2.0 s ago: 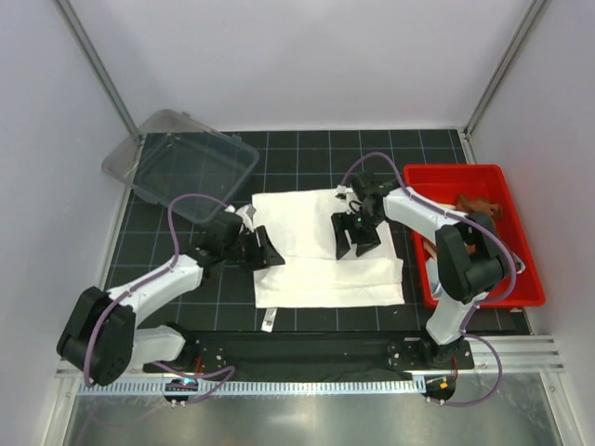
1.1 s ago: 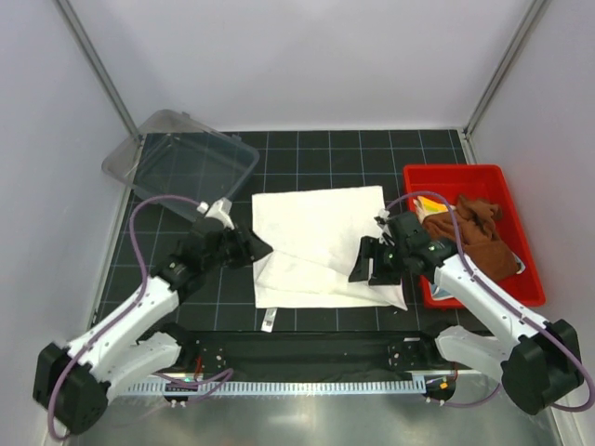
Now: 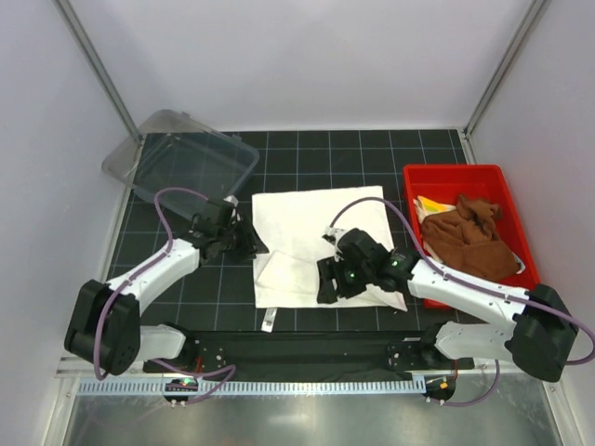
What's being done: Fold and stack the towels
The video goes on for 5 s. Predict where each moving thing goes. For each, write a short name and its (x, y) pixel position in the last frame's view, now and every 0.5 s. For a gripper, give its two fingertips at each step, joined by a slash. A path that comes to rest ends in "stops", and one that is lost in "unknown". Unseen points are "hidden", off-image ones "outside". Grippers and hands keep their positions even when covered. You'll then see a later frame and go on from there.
white towel: (325, 249) (325, 251) (325, 254) (325, 256) (325, 256) (324, 259) (322, 270) stops
robot's left gripper: (256, 256)/(267, 250) (272, 270)/(283, 266) (256, 262)/(270, 257) (262, 263)/(275, 258) (256, 258)/(270, 252) (254, 262)/(267, 256) (245, 219)/(260, 213) (246, 218)/(259, 213) stops
robot's right gripper: (318, 300)/(335, 293) (309, 269)/(328, 265) (305, 315)/(321, 305) (311, 320)/(328, 309) (285, 303)/(302, 293) (274, 332)/(288, 316) (283, 319)/(297, 304) (356, 197)/(369, 199) (371, 203)/(384, 205) stops

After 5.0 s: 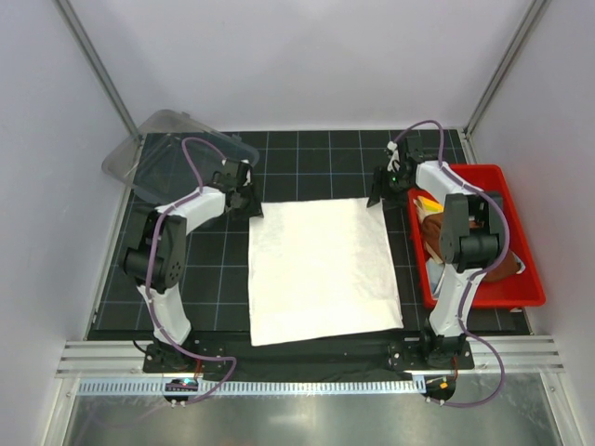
white towel: (322, 270) (322, 270) (322, 270) (322, 268) (326, 231) (326, 204) (328, 218) (330, 241) (327, 228) stops
robot's left gripper: (251, 217)/(262, 215) (252, 219)/(263, 217) (255, 219)/(260, 217) (257, 214)/(257, 214) (251, 182)/(251, 182) (244, 161)/(244, 161) (233, 176)/(233, 176) (245, 180)/(245, 180) (268, 161)/(274, 159) (251, 165)/(264, 162) (254, 266)/(267, 265)
robot's right gripper: (368, 206)/(383, 209) (369, 210)/(385, 212) (371, 212)/(378, 213) (377, 206)/(377, 206) (395, 170)/(396, 171) (415, 162)/(415, 162) (436, 180)/(436, 180) (413, 173)/(414, 173) (375, 167)/(378, 168) (388, 160)/(399, 165) (391, 248)/(404, 252)

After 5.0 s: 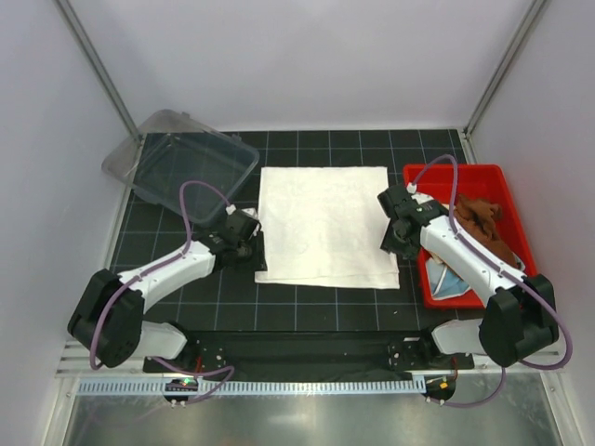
robot's right gripper: (391, 252)/(405, 257) (393, 263)/(406, 270) (392, 267)/(403, 275) (395, 269)/(398, 271) (394, 266)/(395, 267) (387, 244)/(388, 245) stops

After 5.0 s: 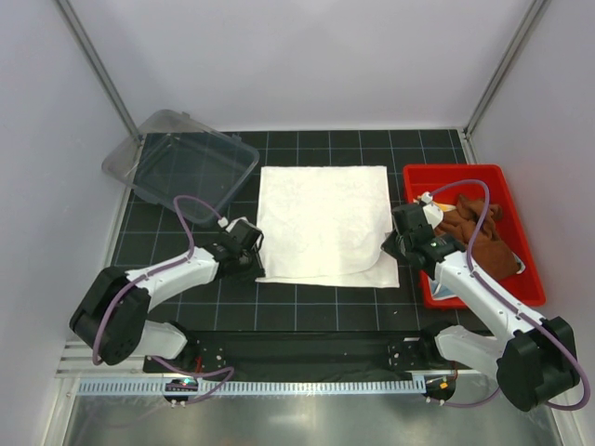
white towel: (326, 227) (326, 227) (326, 227) (327, 233) (328, 238) (327, 240) (324, 234) (320, 219) (325, 218) (330, 217) (330, 217)
robot's left gripper: (256, 276)/(263, 274) (258, 275)/(261, 274) (256, 267)/(258, 267) (253, 273)/(254, 272) (252, 265)/(254, 265) (246, 281)/(247, 281) (246, 276)/(247, 276) (252, 256)/(254, 256) stops
robot's right gripper: (385, 246)/(386, 246) (385, 248)/(386, 249) (395, 251)/(396, 252) (398, 270)/(399, 271) (398, 258)/(399, 259) (390, 308)/(391, 309) (377, 284)/(378, 284) (382, 236)/(383, 236) (397, 223)/(398, 224) (401, 259)/(402, 259) (401, 239)/(401, 240)

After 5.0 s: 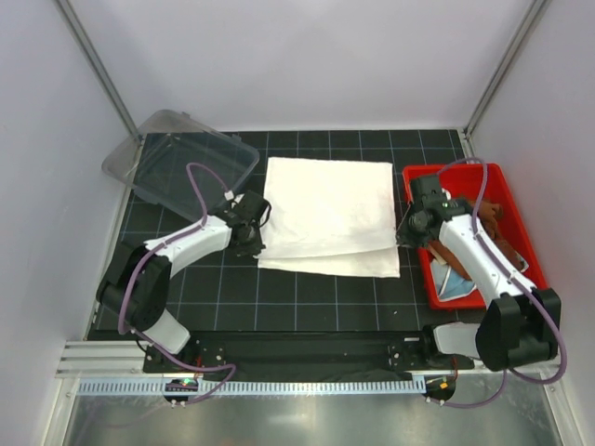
white towel: (330, 217) (335, 228) (336, 228) (338, 233) (335, 232) (326, 218) (324, 209) (328, 214) (328, 215) (329, 218) (332, 223)
robot's left gripper: (253, 253)/(255, 253) (257, 265)/(258, 265) (261, 253)/(262, 252) (262, 267)/(263, 267) (258, 267)/(259, 266) (252, 257)/(253, 257) stops
robot's right gripper: (401, 243)/(402, 244) (405, 280)/(406, 280) (413, 233)/(414, 233) (410, 289)/(411, 290) (400, 295)/(401, 296) (383, 254)/(384, 254) (390, 224)/(391, 224) (396, 265)/(397, 265) (394, 245)/(395, 246) (391, 289)/(392, 290) (391, 287)/(392, 288)

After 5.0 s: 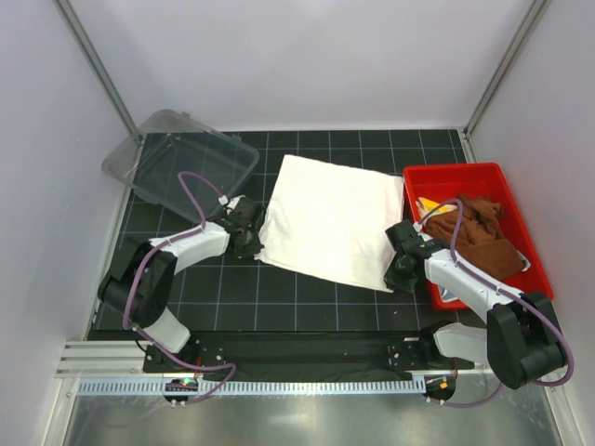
white towel: (332, 223) (327, 227) (327, 231) (323, 237) stops
robot's left gripper: (253, 252)/(254, 252) (245, 252)/(257, 249) (254, 266)/(264, 264) (246, 271)/(262, 267) (258, 163)/(275, 167) (266, 166)/(278, 173) (265, 166)/(275, 175) (265, 169)/(275, 179) (270, 167)/(281, 178) (273, 164)/(282, 172) (271, 168)/(281, 177)
robot's right gripper: (391, 287)/(392, 288) (381, 241)/(390, 245) (371, 265)/(378, 267) (361, 251)/(372, 253) (367, 178)/(377, 178) (375, 180)/(383, 177) (378, 187)/(383, 184) (382, 185)/(382, 185) (387, 184)/(387, 184) stops

